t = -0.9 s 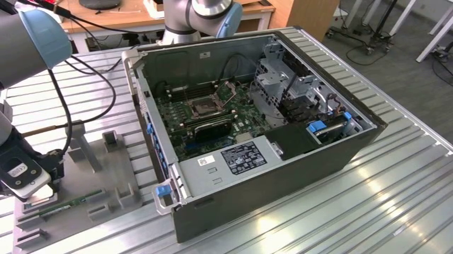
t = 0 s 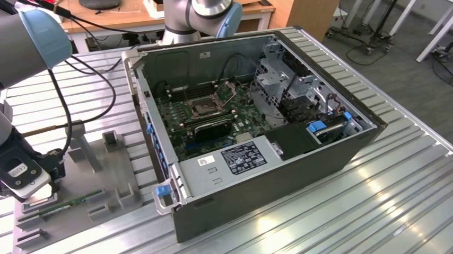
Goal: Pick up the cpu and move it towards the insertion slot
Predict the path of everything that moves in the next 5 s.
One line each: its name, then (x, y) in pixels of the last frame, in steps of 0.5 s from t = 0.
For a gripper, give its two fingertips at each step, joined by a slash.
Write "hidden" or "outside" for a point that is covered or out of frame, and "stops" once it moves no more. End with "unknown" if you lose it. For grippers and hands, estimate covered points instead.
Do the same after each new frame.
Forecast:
square silver CPU: (39, 194) (39, 194) (39, 194) (39, 194) (39, 194) (38, 193) (37, 191) (34, 188) (30, 184) (25, 180) (20, 176)
gripper: (87, 215)/(59, 225) (87, 214)/(59, 224) (87, 214)/(59, 224) (85, 215)/(61, 224) (85, 215)/(61, 224) (85, 215)/(61, 224) (84, 214)/(60, 222) (83, 211)/(58, 220) (81, 209)/(55, 217) (78, 206)/(52, 214) (76, 202)/(49, 211)

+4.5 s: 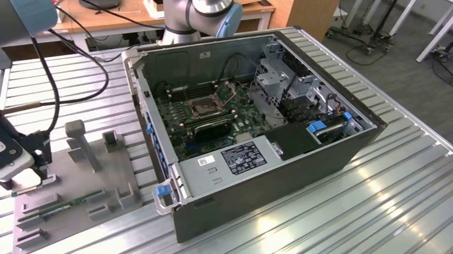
square silver CPU: (25, 180) (20, 176) (17, 173) (15, 172) (14, 171) (13, 170) (11, 168) (8, 166) (6, 163) (3, 159) (1, 156)
gripper: (78, 206)/(52, 214) (76, 202)/(49, 211) (74, 200)/(47, 209) (73, 198)/(45, 207) (73, 198)/(45, 207) (72, 197)/(45, 207) (72, 196)/(44, 206) (71, 195)/(42, 204) (69, 193)/(41, 202) (68, 191)/(39, 200) (66, 188)/(36, 198)

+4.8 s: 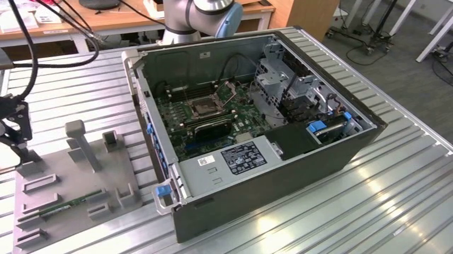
square silver CPU: (1, 157) (1, 155) (0, 152) (0, 152) (0, 151) (0, 150) (0, 148) stops
gripper: (67, 189)/(37, 199) (65, 187)/(35, 196) (64, 185)/(33, 194) (63, 184)/(33, 194) (63, 184)/(32, 194) (62, 182)/(31, 192) (60, 180)/(28, 189) (59, 179)/(27, 188) stops

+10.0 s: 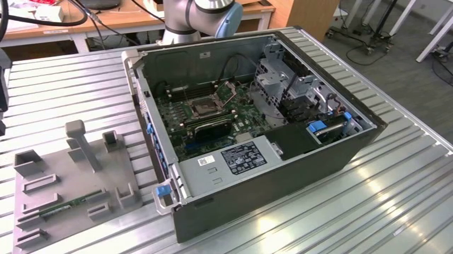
gripper: (53, 170)/(19, 180) (54, 170)/(20, 180) (54, 170)/(20, 180) (55, 170)/(21, 179) (56, 170)/(23, 179) (59, 169)/(25, 178) (61, 168)/(28, 178) (64, 168)/(31, 177) (65, 167)/(32, 177) stops

